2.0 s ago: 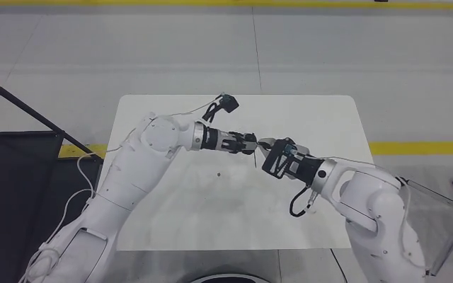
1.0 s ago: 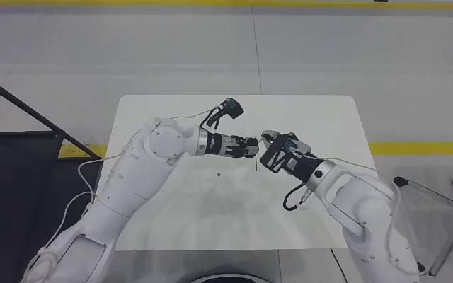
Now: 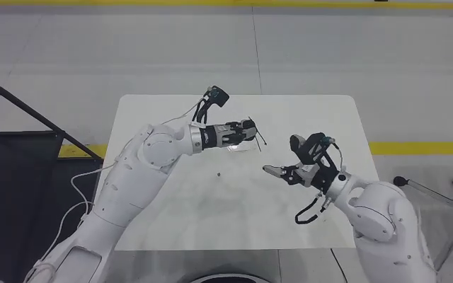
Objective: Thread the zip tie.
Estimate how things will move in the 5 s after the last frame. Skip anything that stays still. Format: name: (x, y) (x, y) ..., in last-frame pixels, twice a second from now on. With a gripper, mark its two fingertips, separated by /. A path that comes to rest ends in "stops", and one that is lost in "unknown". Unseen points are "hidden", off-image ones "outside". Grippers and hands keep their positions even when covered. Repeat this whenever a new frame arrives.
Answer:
black zip tie: (258, 134) (258, 135) (258, 139) (259, 140) (260, 141) (264, 137) (258, 150) (256, 154) (255, 156) (255, 155) (256, 150)
robot's left gripper: (258, 129)/(258, 129) (258, 130)/(258, 130) (259, 134)/(259, 134) (260, 136)/(261, 136) (261, 136)/(261, 137) (238, 127)/(252, 139) (231, 133)/(230, 132) (244, 135)/(245, 134) (250, 138)/(250, 137) (251, 138)/(252, 137) (249, 133)/(249, 133)
robot's right gripper: (263, 170)/(292, 138) (258, 170)/(287, 141) (252, 157)/(269, 143) (251, 152)/(260, 145) (257, 148)/(257, 148) (267, 144)/(267, 143) (260, 156)/(260, 155) (258, 160)/(258, 160) stops

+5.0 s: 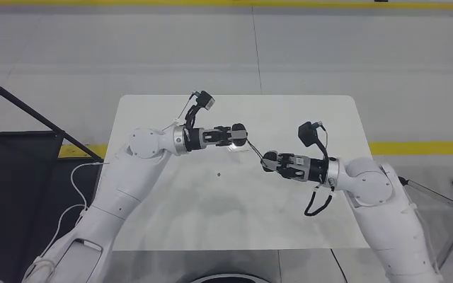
black zip tie: (256, 150) (255, 141) (273, 139) (267, 144) (261, 149) (260, 148) (258, 147) (256, 144) (255, 142) (255, 140) hidden
robot's left gripper: (249, 133)/(249, 133) (237, 123)/(237, 123) (228, 120)/(228, 120) (245, 133)/(244, 132) (255, 136)/(253, 133) (256, 133)/(256, 131) (256, 132)/(255, 130) (255, 130)/(255, 130) (249, 125)/(249, 125) (244, 123)/(244, 123) (234, 119)/(232, 114)
robot's right gripper: (260, 161)/(260, 160) (269, 160)/(269, 160) (278, 161)/(278, 160) (270, 165)/(270, 165) (267, 167)/(267, 167) (266, 166)/(266, 166) (263, 168)/(263, 167) (264, 167)/(264, 166) (269, 165)/(269, 165) (270, 166)/(270, 165) (269, 153)/(269, 152)

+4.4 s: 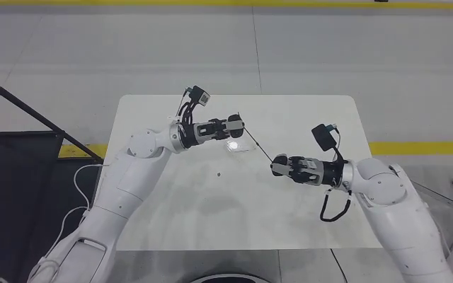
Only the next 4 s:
black zip tie: (255, 140) hidden hidden hidden (242, 139) (239, 144) (239, 147) (241, 149) (243, 151)
robot's left gripper: (245, 122)/(245, 122) (242, 123)/(240, 119) (196, 116)/(202, 106) (190, 119)/(194, 107) (189, 120)/(193, 103) (185, 120)/(188, 101) stops
robot's right gripper: (270, 165)/(270, 165) (269, 156)/(269, 156) (263, 147)/(264, 147) (249, 152)/(250, 152) (261, 150)/(261, 150) (254, 149)/(255, 149) (250, 153)/(252, 147) (250, 153)/(253, 145) (252, 156)/(257, 142)

